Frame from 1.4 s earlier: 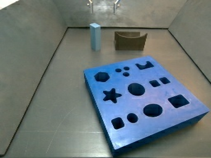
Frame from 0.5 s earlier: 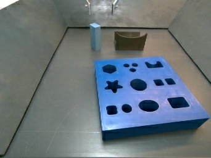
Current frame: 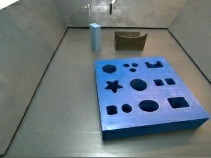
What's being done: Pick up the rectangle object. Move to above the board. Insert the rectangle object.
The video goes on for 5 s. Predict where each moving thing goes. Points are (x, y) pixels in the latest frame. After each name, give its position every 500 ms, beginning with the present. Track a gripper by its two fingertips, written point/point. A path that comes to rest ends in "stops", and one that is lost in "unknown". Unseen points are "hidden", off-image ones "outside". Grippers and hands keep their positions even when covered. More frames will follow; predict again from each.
light blue rectangular block: (95, 37) (95, 37) (95, 37) (95, 37) (94, 37) (92, 38) (91, 38) (91, 38) (90, 37) (90, 31) (90, 19)
gripper: (110, 15)/(92, 17) (109, 15)/(92, 17) (105, 19)/(86, 22) (102, 25)/(83, 29) (101, 33)/(82, 37) (100, 37)/(82, 42) (95, 41)/(88, 44) (95, 41)/(87, 43) (95, 41)/(87, 43) (95, 35)/(87, 38) (94, 24)/(86, 26)

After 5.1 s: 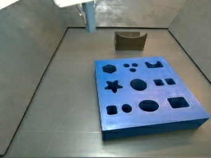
light blue rectangular block: (90, 17) (89, 9) (88, 1) (90, 6) (93, 11) (95, 16) (96, 20) (97, 25) (107, 37) (115, 40) (130, 39)
gripper: (94, 21)/(86, 23) (93, 7)/(84, 9) outside outside (99, 6)/(84, 7) (107, 25)/(90, 24) (108, 33)/(91, 33) (108, 34)/(91, 33) (115, 44)/(99, 44) (124, 47)/(108, 47) (137, 46)/(121, 47)

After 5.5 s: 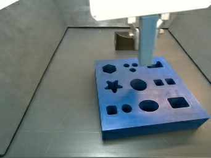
light blue rectangular block: (147, 40) (161, 48) (163, 50) (171, 69) (167, 80) (167, 79) (181, 60) (186, 49) (191, 49) (186, 50) (187, 53)
gripper: (155, 47)/(138, 49) (167, 54)/(151, 56) (171, 57)/(154, 58) (179, 74)/(160, 73) (177, 87)/(158, 84) (177, 87)/(159, 83) (192, 69)/(171, 65) (198, 61)/(177, 55) (203, 62)/(181, 55) (198, 66)/(180, 56) (197, 68)/(182, 58)

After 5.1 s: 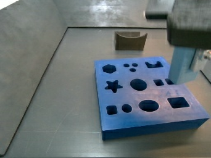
light blue rectangular block: (187, 53) hidden hidden (185, 83) hidden hidden hidden hidden hidden hidden hidden
blue board with shaped holes: (141, 92) (141, 92) (141, 92) (141, 92) (137, 91) (137, 92) (139, 92) (139, 91) (138, 89) (138, 88) (140, 86)
gripper: (198, 71)/(183, 60) (203, 90)/(189, 77) outside/(198, 74) (193, 100)/(182, 88) (184, 104)/(175, 91) (181, 110)/(173, 96) (184, 112)/(176, 98) (181, 110)/(175, 96) (178, 109)/(172, 95) (179, 108)/(173, 95) (181, 106)/(175, 94)

